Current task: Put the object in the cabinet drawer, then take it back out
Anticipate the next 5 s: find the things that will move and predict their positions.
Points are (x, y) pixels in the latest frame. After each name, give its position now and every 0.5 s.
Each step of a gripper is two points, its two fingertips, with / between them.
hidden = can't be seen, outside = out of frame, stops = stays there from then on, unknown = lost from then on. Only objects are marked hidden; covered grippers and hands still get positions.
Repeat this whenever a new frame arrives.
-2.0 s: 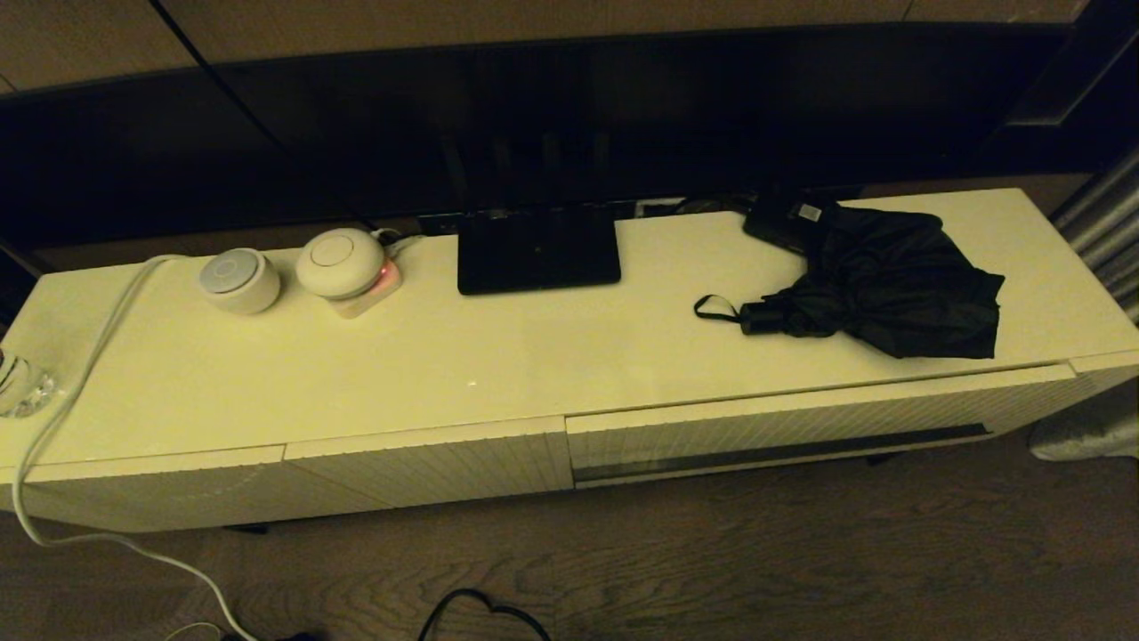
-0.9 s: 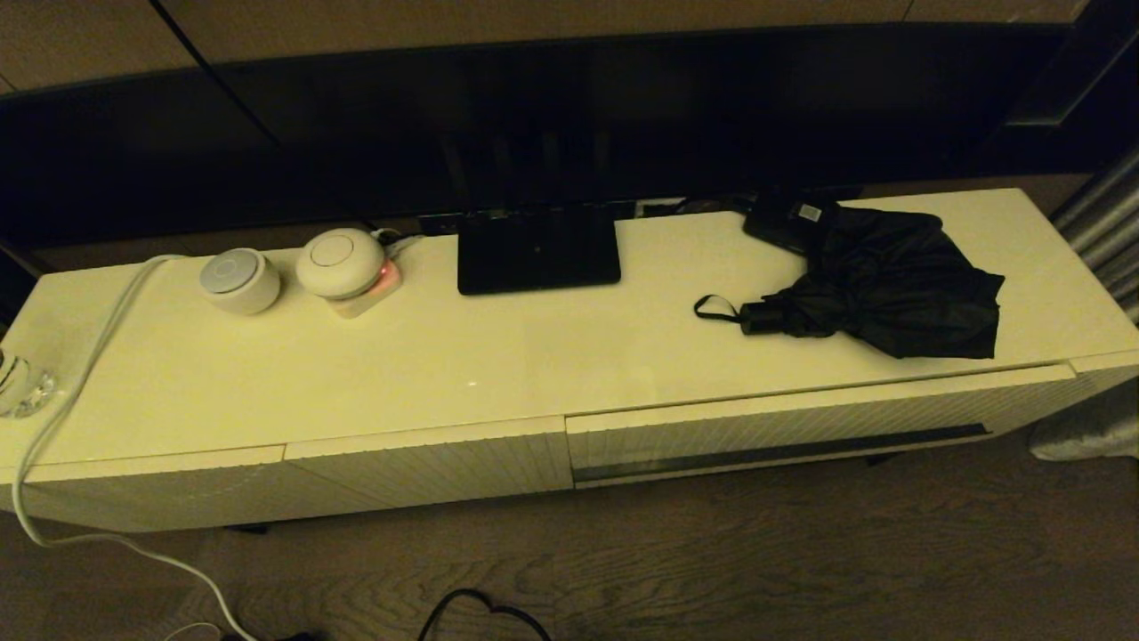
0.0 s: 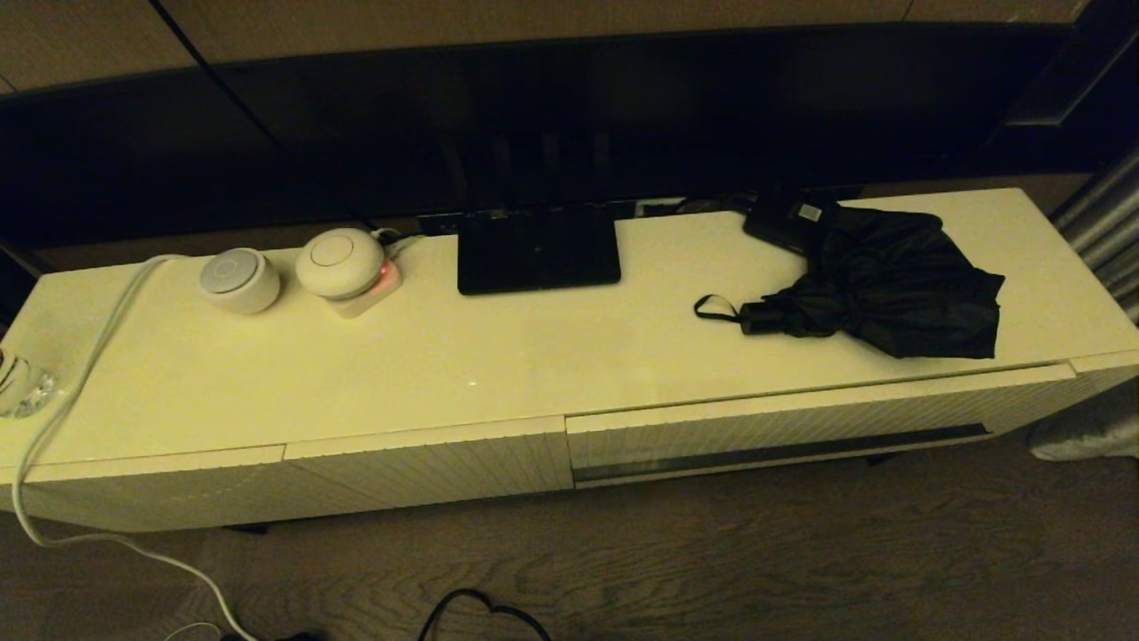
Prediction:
robot's right gripper: outside outside (990, 537)/(990, 534) (900, 624)/(899, 621) (858, 633)/(858, 630) (875, 624)/(874, 621) outside/(846, 603) outside/(821, 566) (814, 621)/(795, 531) (819, 613)/(802, 522) (802, 587)/(791, 499)

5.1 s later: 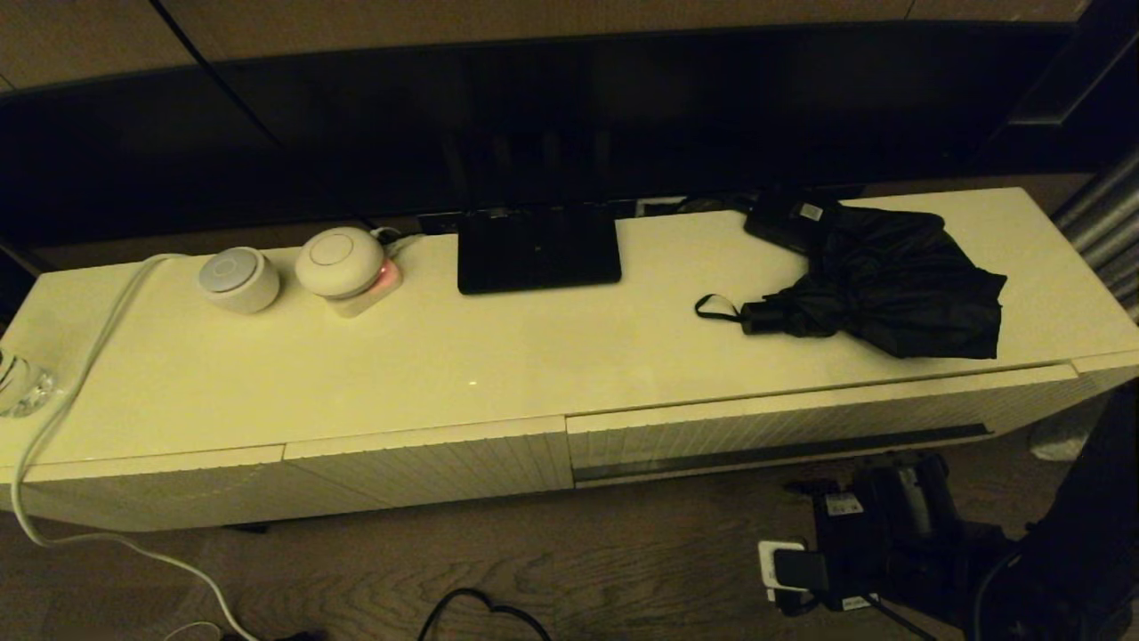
robot's right gripper: (800, 579)/(789, 492) (788, 559)/(781, 476) (788, 568)/(780, 485) (786, 567)/(778, 484) (772, 542)/(768, 460) (763, 528)/(761, 450) (767, 531)/(765, 454) (770, 542)/(767, 465) (774, 547)/(770, 467) (772, 541)/(770, 461) (758, 530)/(760, 453)

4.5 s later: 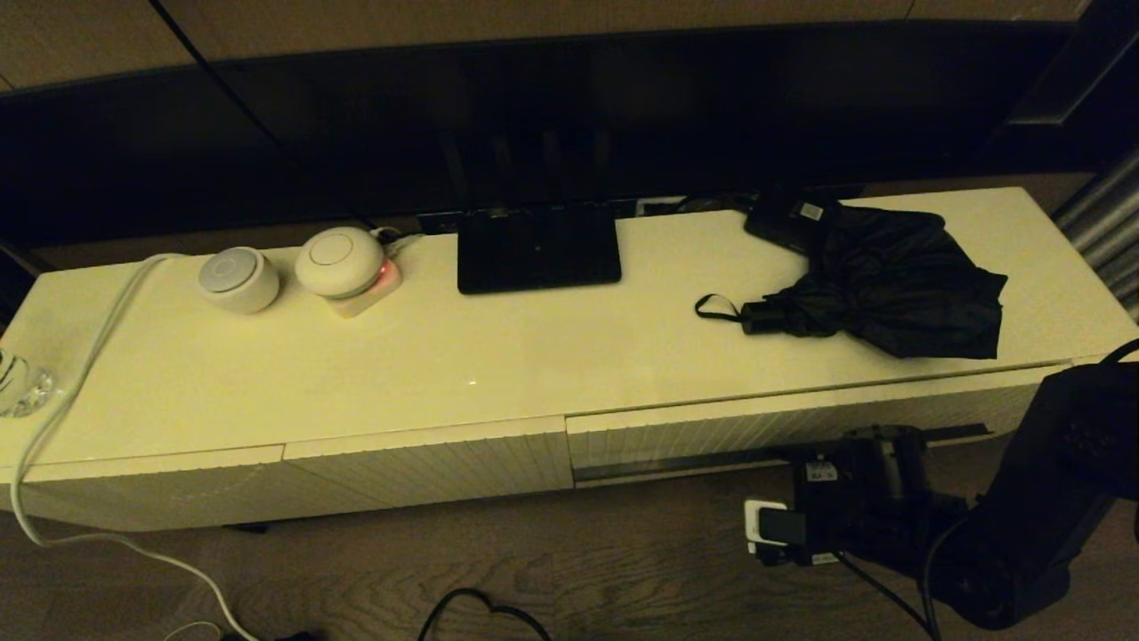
robot's right gripper: (773, 543)/(771, 462) (759, 531)/(760, 453) (751, 521)/(752, 446) (754, 535)/(754, 459) (765, 565)/(762, 485) (774, 592)/(768, 506) (799, 624)/(789, 529) (843, 627)/(837, 554) (941, 582)/(942, 579) (1014, 576)/(1015, 575) (887, 464)/(889, 464)

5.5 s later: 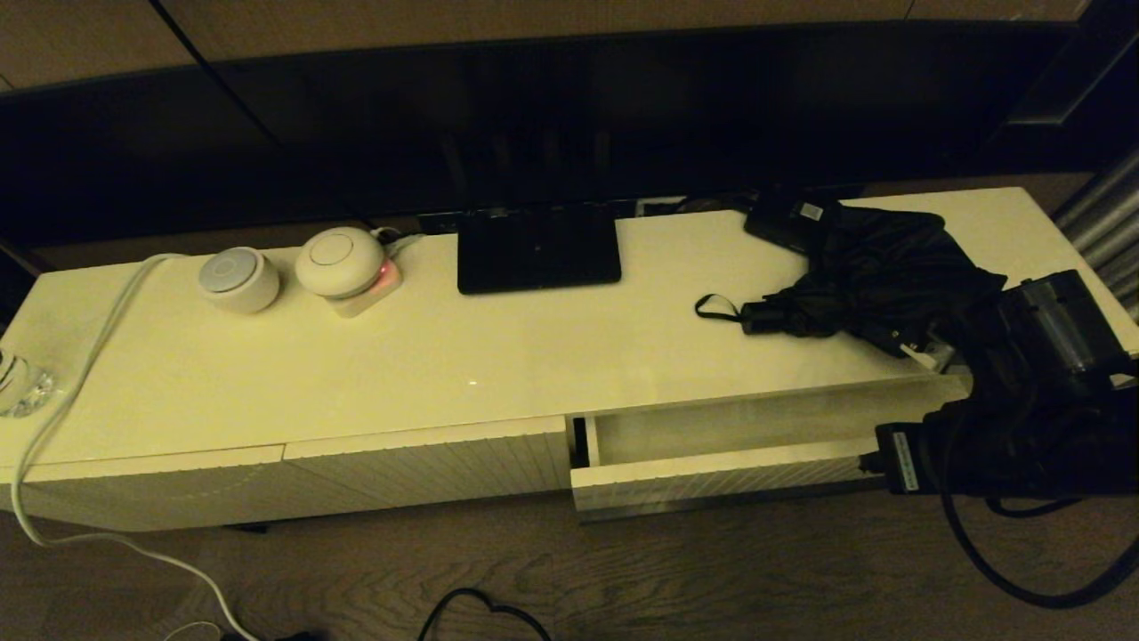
cream cabinet drawer: (822, 443) (822, 443) (822, 443) (822, 443) (823, 445) (825, 450) (827, 455) (832, 465) (836, 475) (838, 488) (840, 502)
robot's right gripper: (864, 464)/(866, 464) (870, 448)/(872, 448) (870, 425)/(872, 425) (853, 411)/(855, 411) (836, 409)/(837, 409) (834, 421)/(836, 421) (840, 453)/(842, 453) (850, 494)/(852, 494) (861, 525)/(863, 524) (872, 561)/(874, 561) (895, 606)/(896, 605)

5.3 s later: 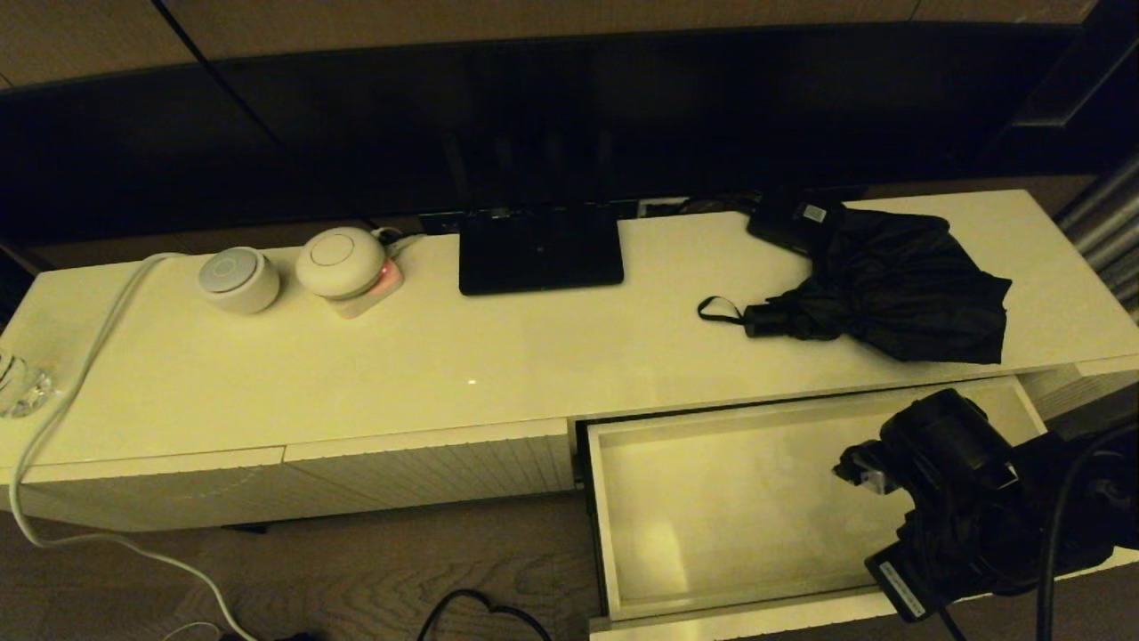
robot's right gripper: (906, 629)/(907, 628) outside (902, 586)/(903, 585) (899, 471)/(900, 470) (959, 437)/(960, 435) (945, 416)/(945, 414) (928, 449)/(922, 385) (873, 383)/(868, 299) (850, 370)/(841, 286) (839, 351)/(832, 268) (837, 326)/(835, 243)

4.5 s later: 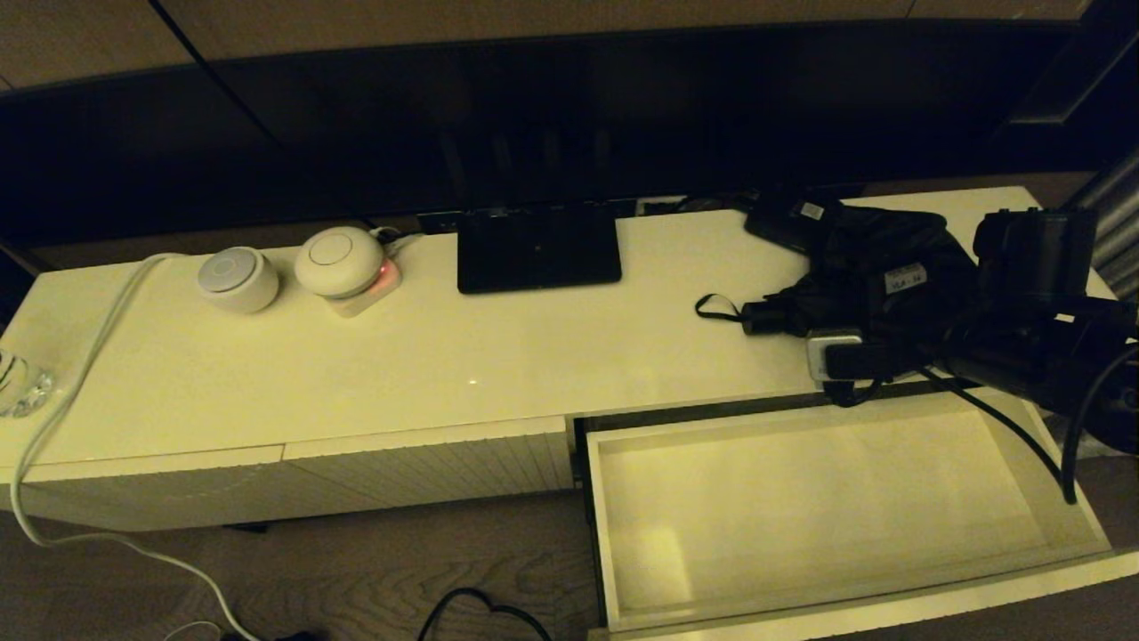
robot's right gripper: (838, 350)/(831, 266) (837, 324)/(836, 241) (841, 323)/(839, 251) (850, 318)/(848, 285) (875, 296)/(875, 291) (926, 313)/(926, 311) (941, 326)/(941, 312) (920, 365)/(918, 297) (891, 342)/(887, 259) (874, 327)/(873, 245) (863, 326)/(864, 244)

